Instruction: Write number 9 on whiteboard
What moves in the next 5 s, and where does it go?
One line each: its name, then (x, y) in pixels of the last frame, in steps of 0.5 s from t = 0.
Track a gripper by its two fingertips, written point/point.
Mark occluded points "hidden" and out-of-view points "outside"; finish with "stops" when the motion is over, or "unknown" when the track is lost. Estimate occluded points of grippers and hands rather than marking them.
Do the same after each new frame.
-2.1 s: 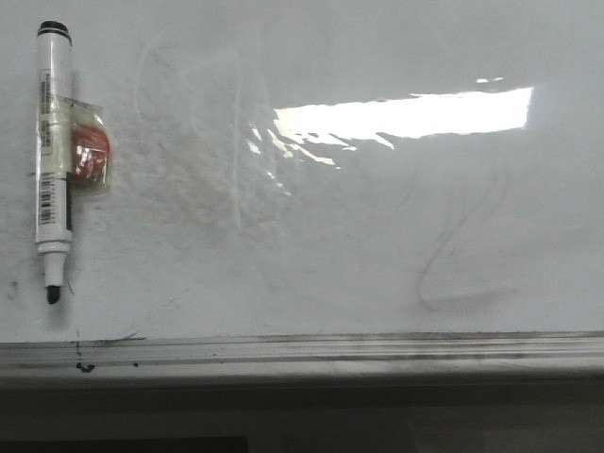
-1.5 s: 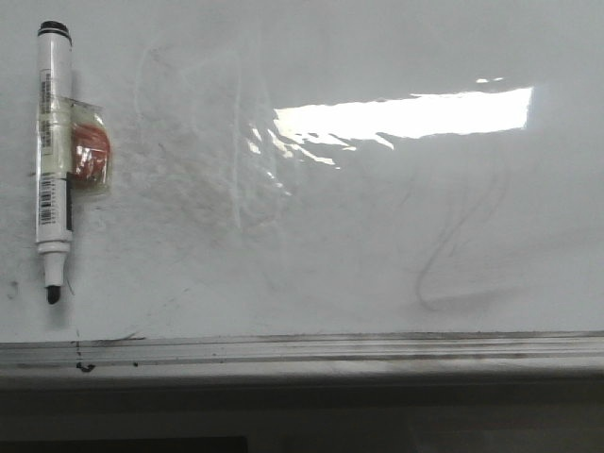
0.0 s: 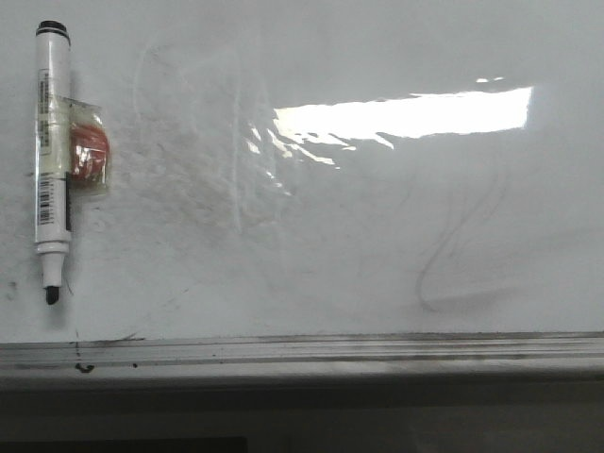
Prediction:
white marker with red magnet: (59, 159) (59, 159) (59, 159) (59, 159) (63, 160) (108, 158) (222, 125) (247, 79) (273, 32) (290, 4) (294, 2)
left gripper: outside outside outside outside (85, 218)/(61, 208) (104, 227)/(83, 214) (180, 221)/(160, 191) (135, 169)/(113, 139) (90, 116)/(66, 86) (63, 85)/(38, 55) outside

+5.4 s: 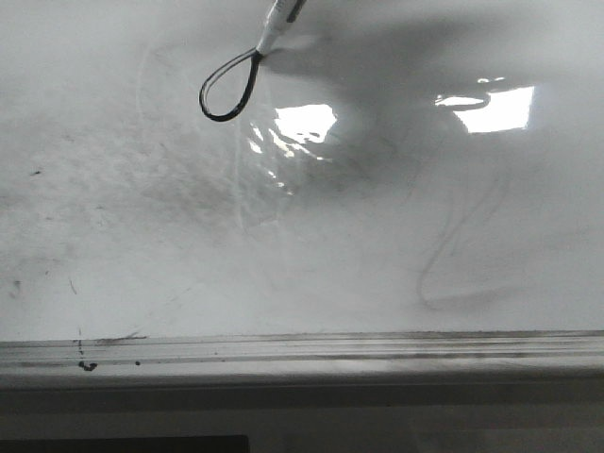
white marker with red magnet: (297, 0) (263, 45) (230, 89) (203, 106) (141, 140) (79, 156) stops
left gripper: outside outside (209, 193)/(187, 153) (192, 194)/(171, 165) (143, 204)/(122, 194) (98, 199)/(76, 206) (109, 201)/(80, 212) (10, 47)/(0, 42) outside outside outside
right gripper: outside outside (281, 47)/(230, 30) (280, 38)/(195, 14) (290, 38)/(149, 0) (296, 41)/(147, 0) (298, 43)/(153, 0) outside outside outside outside

